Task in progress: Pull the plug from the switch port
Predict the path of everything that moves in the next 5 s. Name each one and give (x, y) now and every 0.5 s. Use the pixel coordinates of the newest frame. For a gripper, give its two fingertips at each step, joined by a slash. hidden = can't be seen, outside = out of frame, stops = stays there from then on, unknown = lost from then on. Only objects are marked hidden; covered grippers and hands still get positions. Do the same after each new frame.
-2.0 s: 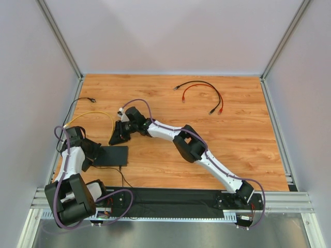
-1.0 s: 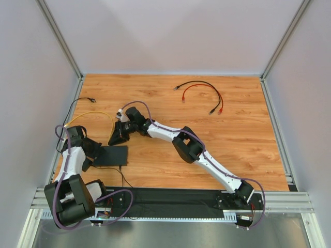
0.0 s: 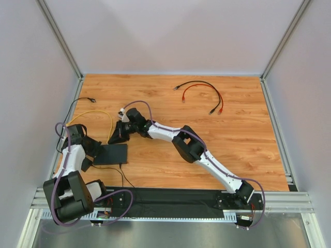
yellow ethernet cable: (97, 114) (96, 110) (103, 105) (126, 98) (169, 88) (189, 86) (196, 86) stops
robot's left gripper: (103, 150)/(103, 150) (103, 148)/(103, 148) (104, 151)/(104, 151) (108, 145)/(109, 144) (111, 144)/(112, 143) (111, 144)/(112, 142) (110, 144)/(112, 142) (110, 145)/(112, 142) (107, 149)/(109, 147) (105, 155)/(107, 152) (107, 160)/(109, 156)
robot's right gripper: (109, 143)/(109, 143) (109, 131)/(109, 131) (117, 128)/(117, 128) (130, 116)/(130, 116) (174, 105)/(174, 105) (197, 109)/(197, 109) (199, 111)/(203, 113) (183, 111)/(190, 112) (125, 128)/(131, 125) (126, 139)/(134, 135) (125, 143)/(133, 139)

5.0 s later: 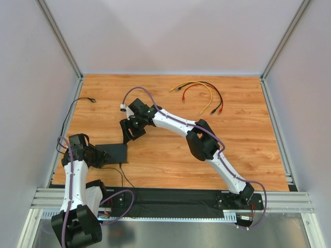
black network switch: (110, 154) (110, 154) (110, 154) (110, 153) (112, 150) (112, 148) (112, 145) (108, 144) stops
robot's left gripper: (107, 160)/(109, 156) (108, 162)/(110, 157) (111, 167)/(113, 160) (112, 163)/(114, 156) (112, 160)/(114, 154) (112, 158)/(114, 152) (112, 154)/(114, 148) (109, 153)/(111, 148) (107, 148)/(110, 142) (108, 143)/(111, 138) (105, 142)/(109, 137)
robot's right gripper: (125, 143)/(133, 140) (125, 143)/(132, 142) (126, 144)/(133, 142) (126, 144)/(133, 142) (125, 143)/(131, 142) (123, 143)/(129, 142) (123, 140)/(128, 140) (119, 137)/(124, 137) (125, 134)/(131, 134) (130, 135)/(137, 135) (138, 145)/(145, 145)

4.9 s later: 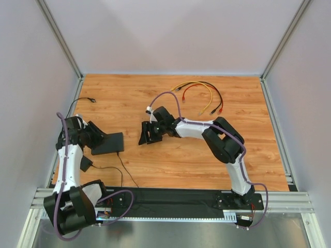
black network switch: (107, 144) (107, 144) (107, 144) (107, 144) (107, 144) (107, 144) (107, 142) (107, 139) (109, 137) stops
thin black power cable with plug: (125, 176) (125, 176) (125, 176) (125, 176) (125, 176) (125, 176) (126, 175) (129, 173) stops
robot's left gripper: (104, 141)/(109, 136) (106, 145)/(110, 140) (106, 145)/(109, 141) (107, 146)/(110, 143) (110, 148)/(112, 145) (110, 148)/(112, 145) (103, 143)/(106, 139) (107, 136)/(111, 134) (109, 137)/(114, 137) (111, 139)/(117, 139) (111, 140)/(117, 140)
robot's right gripper: (139, 144)/(146, 144) (130, 155)/(136, 155) (131, 154)/(136, 154) (124, 155)/(127, 156) (118, 155)/(121, 155) (118, 154)/(119, 155) (119, 152)/(119, 152) (120, 146)/(120, 146) (124, 143)/(124, 143) stops

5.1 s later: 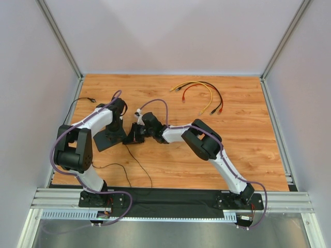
robot's left gripper: (111, 141)/(117, 141) (111, 141)/(117, 141) (110, 141)/(116, 141) (114, 141)/(120, 141) (119, 141)/(124, 141) (119, 141)/(124, 141) (118, 147)/(123, 146) (117, 148)/(122, 147) (118, 147)/(123, 146) (119, 147)/(125, 146) (121, 141)/(127, 140)
robot's right gripper: (124, 143)/(124, 143) (124, 144)/(124, 144) (126, 147)/(126, 147) (126, 147)/(126, 147) (126, 147)/(126, 147) (126, 146)/(126, 146) (126, 147)/(126, 147) (126, 147)/(126, 147) (126, 147)/(126, 147) (128, 147)/(128, 147) (131, 152)/(131, 152)

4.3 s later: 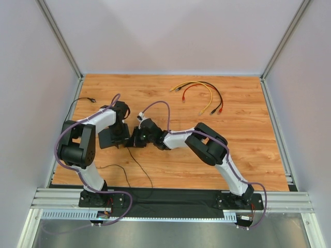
black network switch: (114, 136) (114, 134) (115, 133) (115, 132) (115, 132) (115, 132) (115, 132) (115, 132) (115, 132) (120, 130) (127, 129)
robot's left gripper: (119, 147)/(124, 146) (121, 142)/(126, 141) (119, 131)/(125, 129) (98, 123)/(106, 119) (92, 132)/(98, 126) (91, 138)/(97, 132) (87, 141)/(92, 134) (91, 142)/(95, 137) (99, 141)/(103, 136) (104, 136)/(108, 131) (113, 129)/(117, 126)
robot's right gripper: (127, 146)/(127, 146) (129, 152)/(129, 152) (133, 153)/(133, 153) (111, 161)/(114, 161) (120, 145)/(129, 144) (125, 131)/(136, 130) (131, 124)/(141, 123) (130, 127)/(136, 127) (128, 128)/(132, 128) (130, 127)/(133, 127) (139, 134)/(142, 134)

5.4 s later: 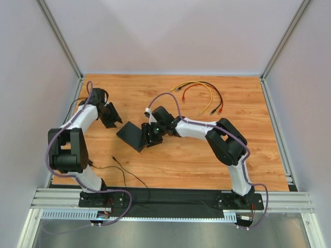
black network switch: (133, 136) (134, 136) (135, 136) (135, 136) (135, 136) (140, 139) (141, 139) (141, 139) (141, 139) (143, 136) (154, 134)
robot's left gripper: (117, 126)/(122, 122) (116, 133)/(121, 129) (120, 143)/(126, 136) (123, 147)/(128, 140) (125, 140)/(129, 135) (132, 131)/(137, 127) (122, 132)/(128, 128) (127, 150)/(132, 144) (128, 152)/(133, 146) (129, 143)/(133, 139) (139, 135)/(143, 132)
robot's right gripper: (140, 146)/(147, 146) (145, 130)/(154, 128) (144, 132)/(152, 131) (142, 133)/(148, 133) (142, 139)/(146, 139) (139, 151)/(145, 151) (154, 134)/(163, 132) (150, 127)/(157, 125) (150, 132)/(155, 131) (153, 132)/(157, 132) (164, 134)/(168, 134)

